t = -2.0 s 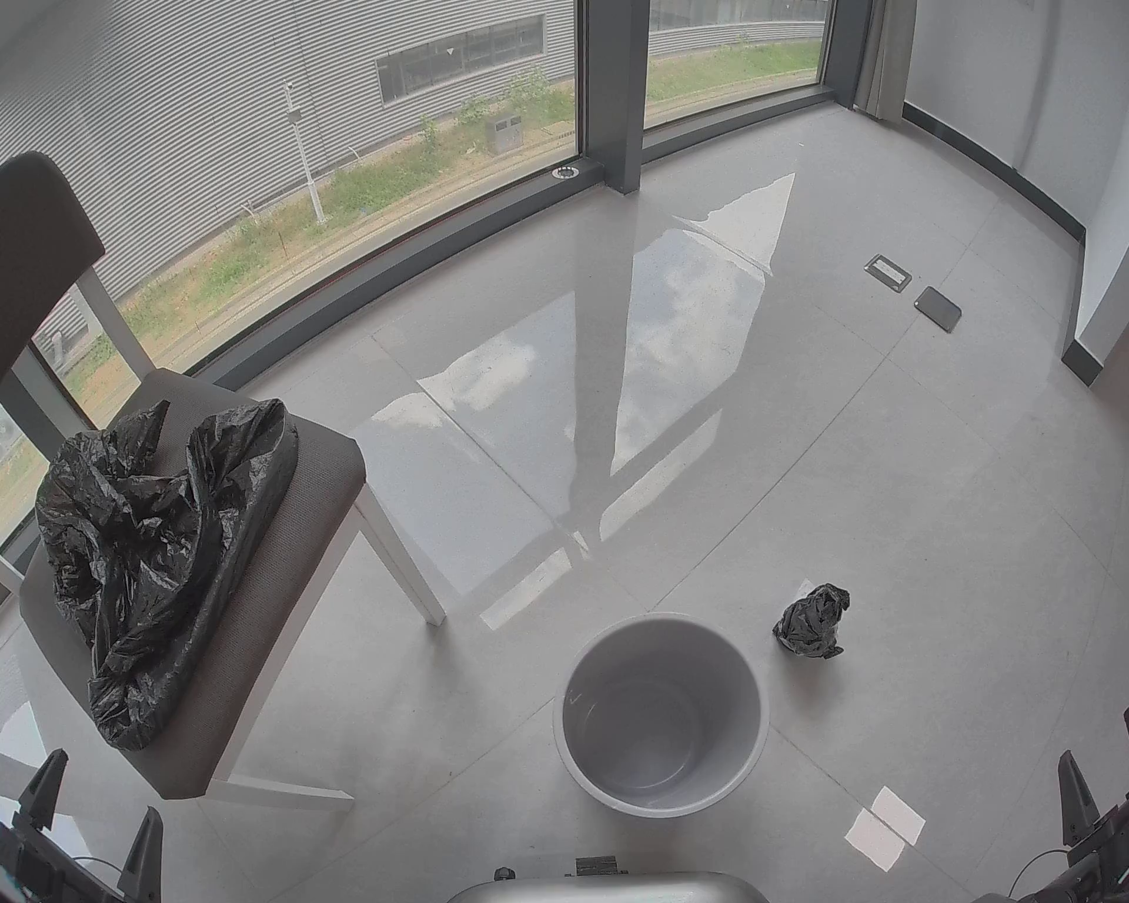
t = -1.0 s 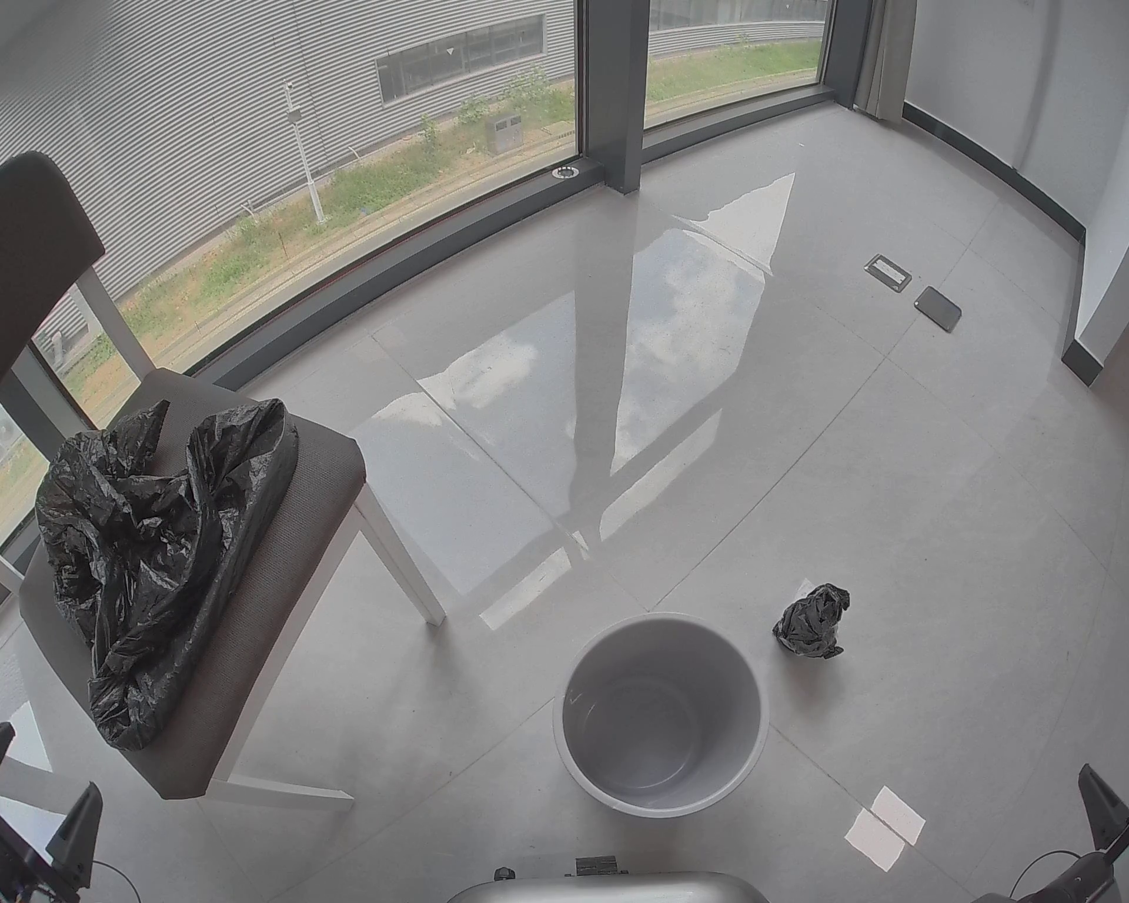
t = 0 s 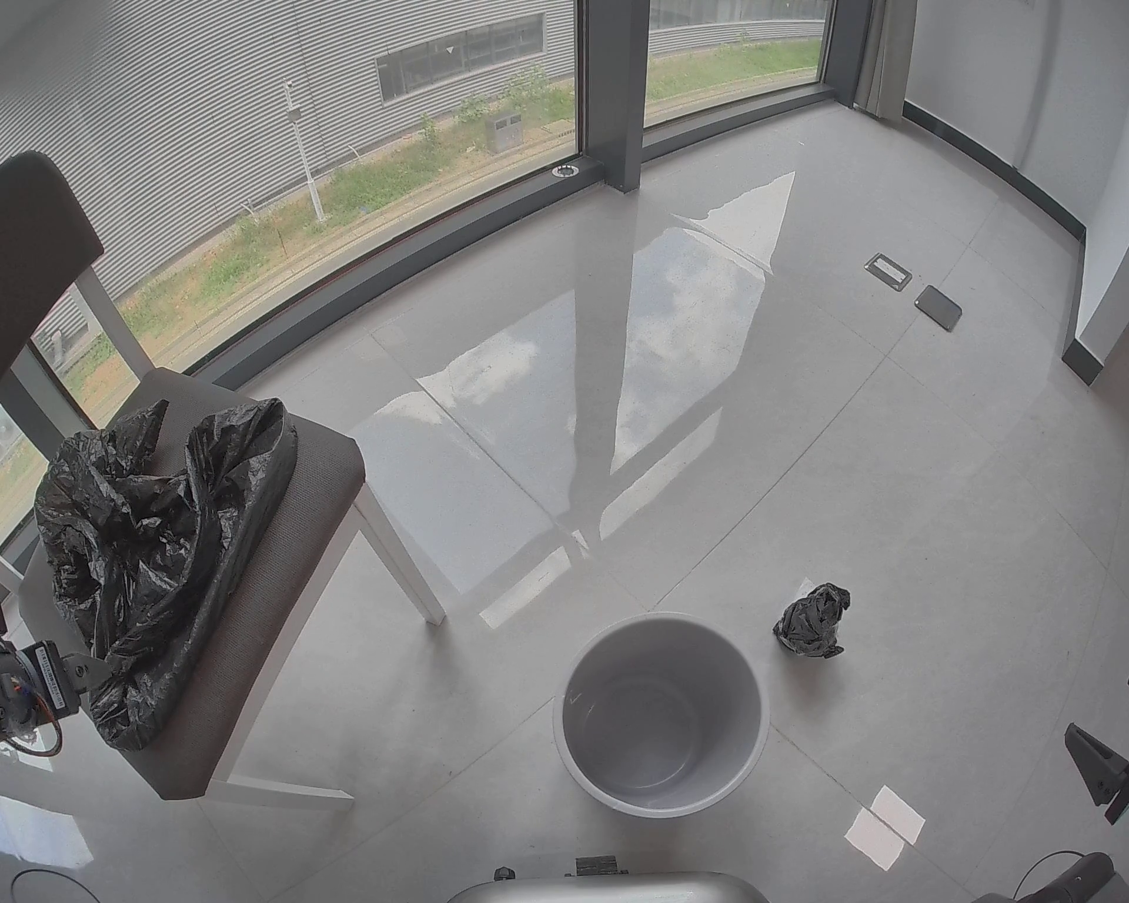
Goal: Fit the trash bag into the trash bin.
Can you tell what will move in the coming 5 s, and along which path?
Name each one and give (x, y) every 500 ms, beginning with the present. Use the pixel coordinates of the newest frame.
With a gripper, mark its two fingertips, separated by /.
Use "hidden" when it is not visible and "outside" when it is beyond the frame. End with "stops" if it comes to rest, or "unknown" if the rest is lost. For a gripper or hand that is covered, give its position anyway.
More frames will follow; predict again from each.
large black trash bag: (162, 550) (162, 550) (162, 550) (162, 550) (159, 552) (155, 550) (190, 520) (236, 493) (263, 423) (265, 409) (253, 414)
robot's left gripper: (38, 702)/(104, 679) (61, 733)/(125, 708) (73, 707)/(137, 681) (91, 680)/(152, 647) (104, 689)/(150, 664) (120, 655)/(124, 653) (142, 567)/(146, 566) (156, 475)/(160, 474) (158, 355)/(161, 350) (148, 315)/(150, 309) (120, 313)/(120, 307)
robot's right gripper: (1074, 716)/outside (1078, 695)/outside (1091, 669)/outside (1098, 660)/outside (1097, 661)/outside (1094, 666)/outside (1087, 606)/outside (1000, 596)/(1051, 533) (848, 576)/(919, 513) (687, 439)/(781, 404) (556, 429)/(661, 395)

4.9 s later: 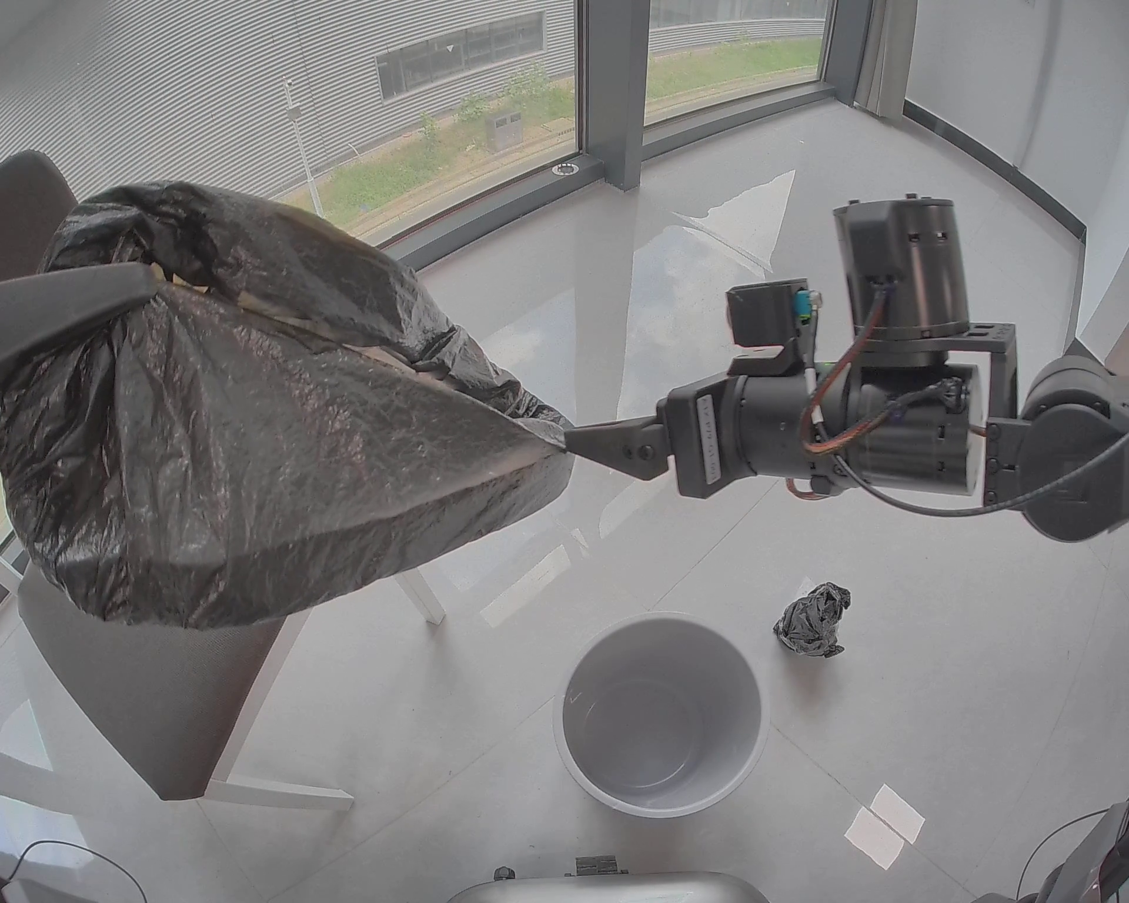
large black trash bag: (252, 409) (256, 436) (269, 461) (274, 460) (259, 437) (256, 441) (252, 430) (272, 444) (472, 552) (640, 651) (684, 701)
robot's left gripper: (120, 308)/(120, 301) (167, 303)/(167, 296) (207, 347)/(208, 342) (210, 299)/(210, 292) (208, 284)/(209, 277) (201, 222)/(201, 212) (202, 222)/(202, 213) (218, 243)/(219, 235) (353, 427)/(359, 425) (479, 617)/(487, 619) (532, 660)/(540, 662)
robot's right gripper: (578, 419)/(681, 387) (506, 488)/(610, 448) (464, 442)/(571, 421) (439, 561)/(546, 521) (411, 537)/(522, 510) (389, 642)/(497, 601) (437, 645)/(473, 631) (500, 649)/(504, 648) (711, 657)/(714, 655) (861, 721)/(864, 719) (878, 767)/(881, 764)

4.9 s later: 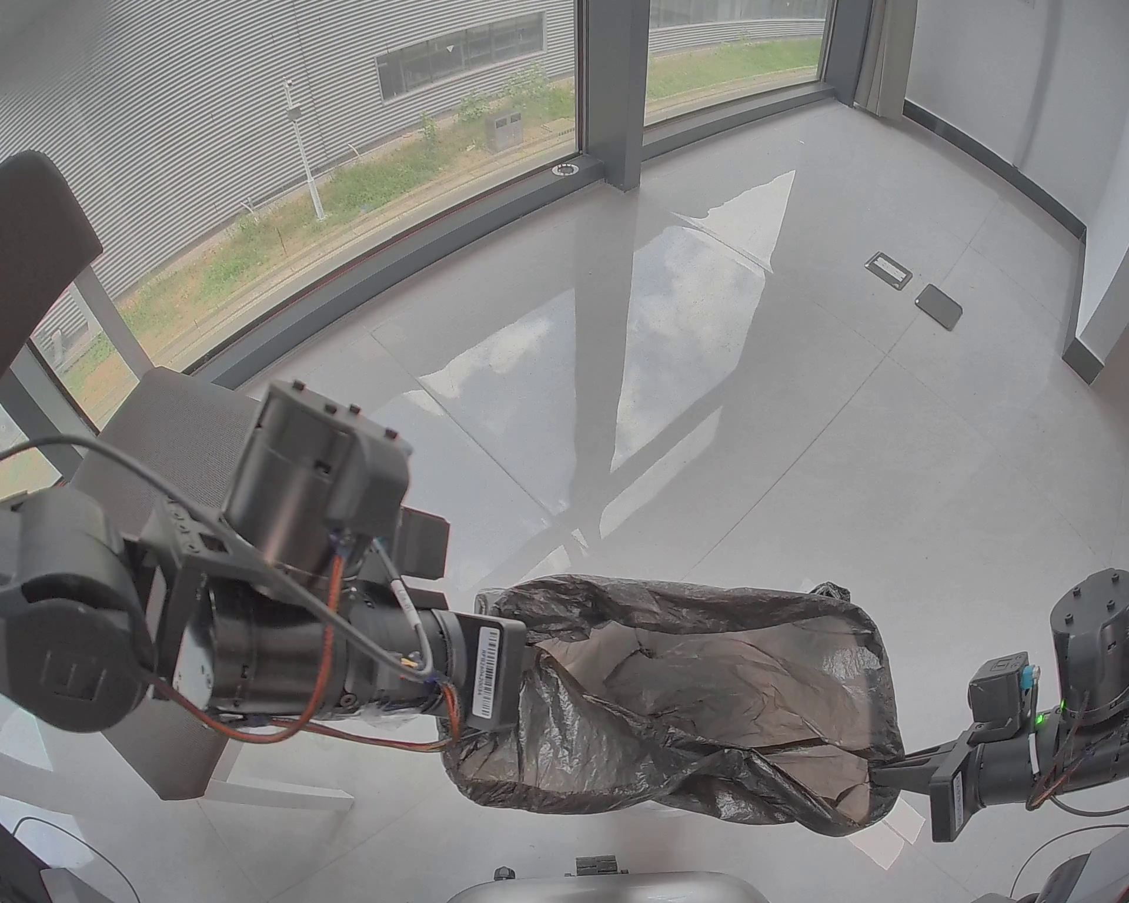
large black trash bag: (674, 700) (727, 704) (713, 694) (699, 685) (686, 677) (692, 670) (699, 677) (691, 677) (683, 677) (676, 677) (661, 673)
robot's left gripper: (516, 664)/(524, 665) (601, 671)/(609, 673) (636, 675)/(643, 675) (599, 654)/(605, 654) (608, 655)/(614, 655) (610, 647)/(616, 647) (615, 649)/(620, 648) (630, 646)/(636, 646) (623, 650)/(629, 650) (580, 647)/(586, 647) (530, 645)/(603, 645)
robot's right gripper: (876, 763)/(879, 760) (889, 757)/(891, 755) (887, 739)/(889, 737) (856, 718)/(858, 717) (796, 707)/(799, 705) (809, 702)/(812, 700) (825, 715)/(828, 714) (846, 713)/(848, 711) (820, 720)/(876, 679) (785, 715)/(842, 665) (758, 713)/(815, 658)

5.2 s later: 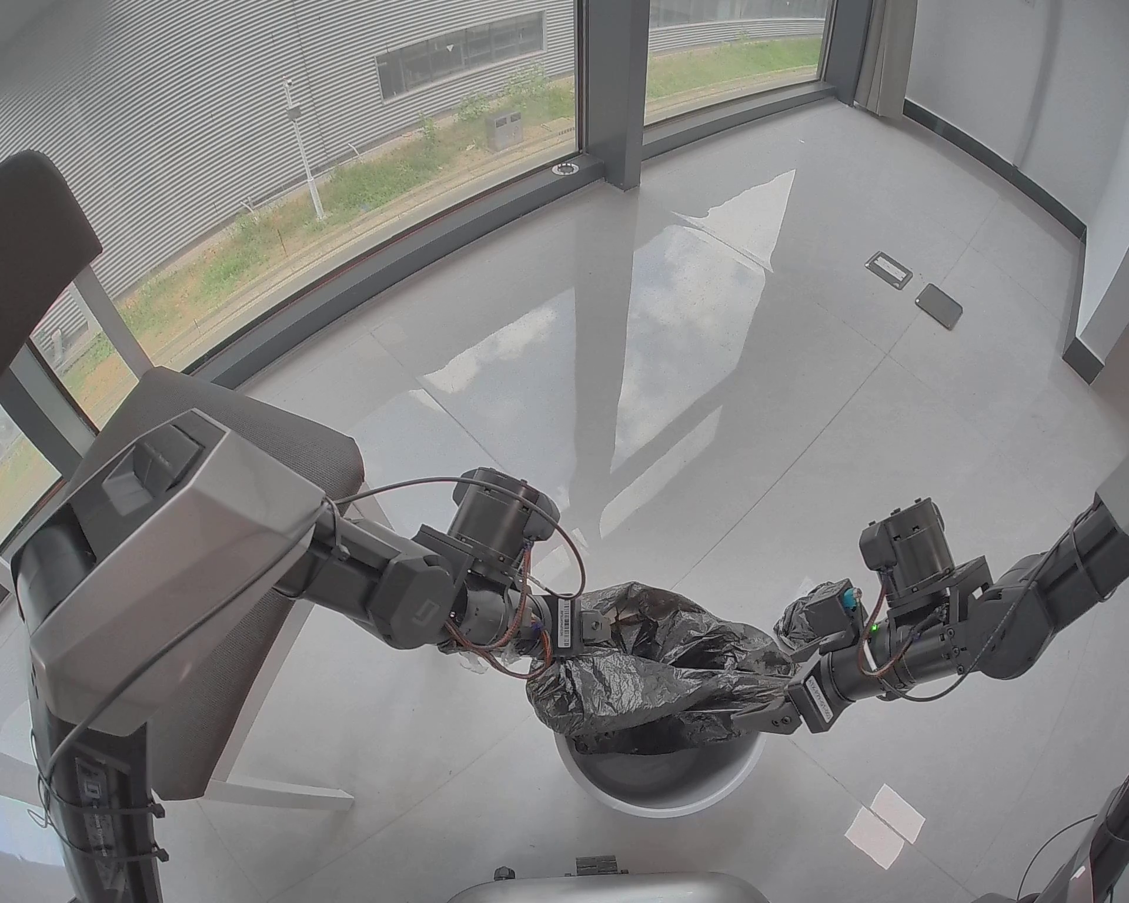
large black trash bag: (654, 672) (650, 672) (648, 672) (645, 672) (628, 681) (628, 700) (630, 709) (637, 709) stops
robot's left gripper: (514, 637)/(605, 636) (476, 598)/(571, 592) (464, 557)/(563, 545) (464, 549)/(563, 536) (465, 548)/(564, 534) (463, 548)/(561, 533) (463, 549)/(561, 533) (463, 551)/(563, 536) (463, 570)/(561, 562) (458, 565)/(559, 555) (455, 559)/(555, 547)
robot's right gripper: (740, 707)/(797, 651) (681, 709)/(736, 652) (665, 703)/(713, 646) (677, 695)/(683, 686) (647, 751)/(649, 748) (630, 790)/(631, 786) (619, 809)/(621, 806) (594, 847)/(636, 771) (636, 804)/(686, 735) (648, 753)/(702, 695) (694, 782)/(746, 724)

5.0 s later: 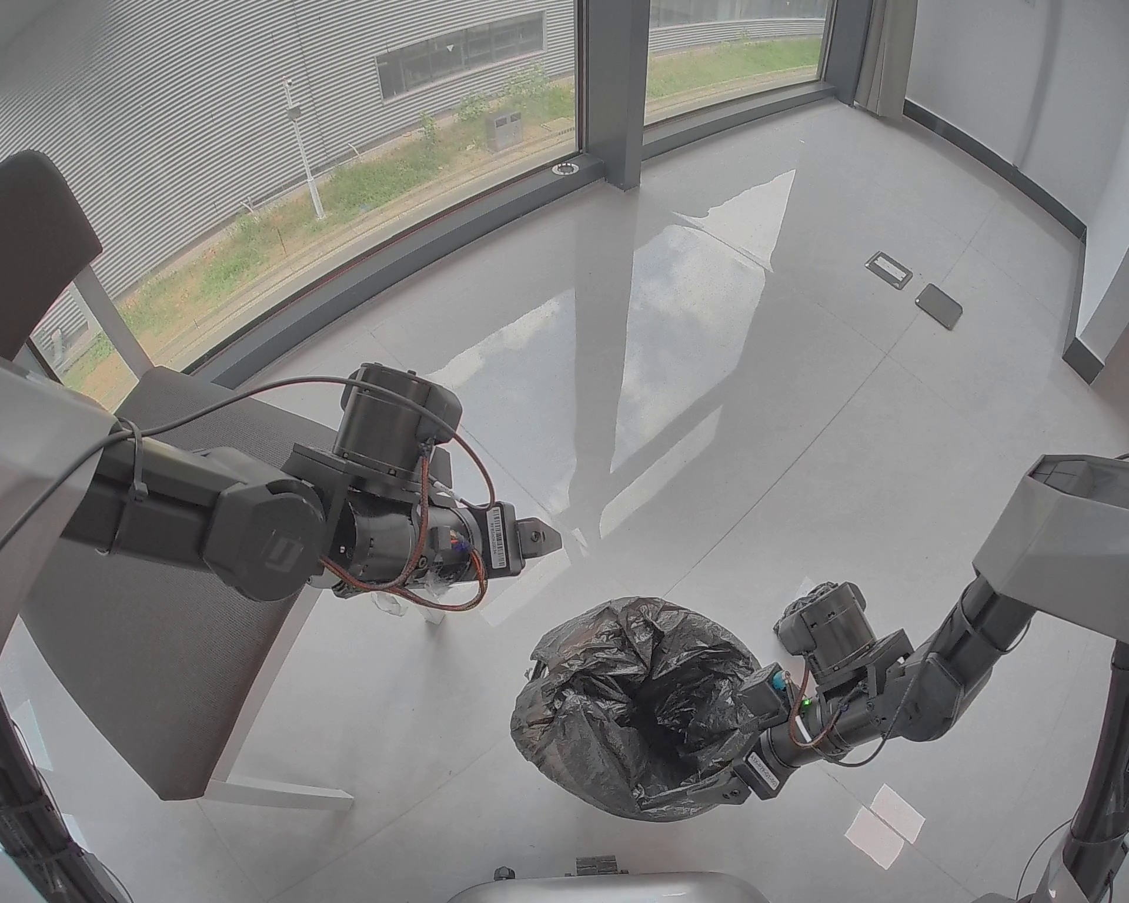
small crumpled black plastic bundle: (812, 623) (812, 623) (812, 623) (812, 622) (811, 620) (810, 619) (810, 617) (841, 570) (817, 517) (724, 650) (695, 734)
robot's left gripper: (455, 559)/(555, 547) (443, 555)/(544, 540) (425, 538)/(526, 522) (403, 521)/(505, 503) (399, 519)/(502, 502) (400, 516)/(503, 498) (401, 520)/(504, 503) (397, 554)/(500, 541) (377, 607)/(480, 608) (366, 599)/(470, 606) (358, 595)/(461, 596)
robot's right gripper: (694, 782)/(746, 724) (713, 671)/(775, 631) (797, 616)/(854, 590) (792, 613)/(843, 586) (807, 615)/(856, 589) (821, 603)/(837, 595) (836, 599)/(838, 598) (874, 544)/(877, 543) (862, 491)/(865, 488) (766, 606)/(769, 601) (732, 718)/(735, 713)

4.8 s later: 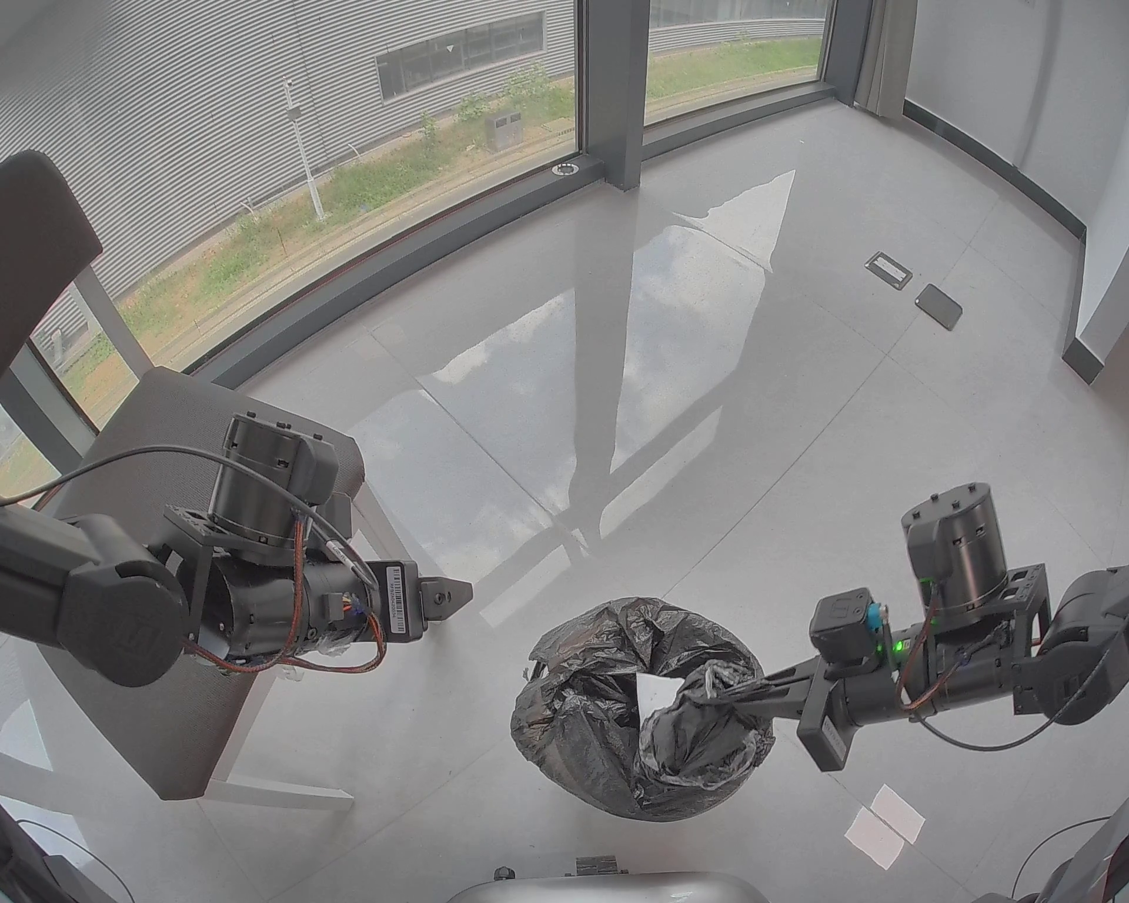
small crumpled black plastic bundle: (699, 728) (690, 743) (681, 741) (673, 740) stops
robot's left gripper: (360, 596)/(463, 598) (352, 591)/(455, 591) (351, 583)/(454, 581) (348, 579)/(452, 577) (347, 578)/(450, 575) (344, 574)/(446, 570) (274, 480)/(372, 487) (89, 496)/(178, 512) outside outside outside
robot's right gripper: (739, 691)/(741, 686) (710, 712)/(712, 709) (664, 675)/(666, 672) (672, 713)/(674, 710) (666, 720)/(669, 717) (646, 732)/(694, 674) (752, 595)/(815, 538) (985, 536)/(1048, 486) (1126, 717)/outside (1117, 771)/outside (1093, 728)/outside

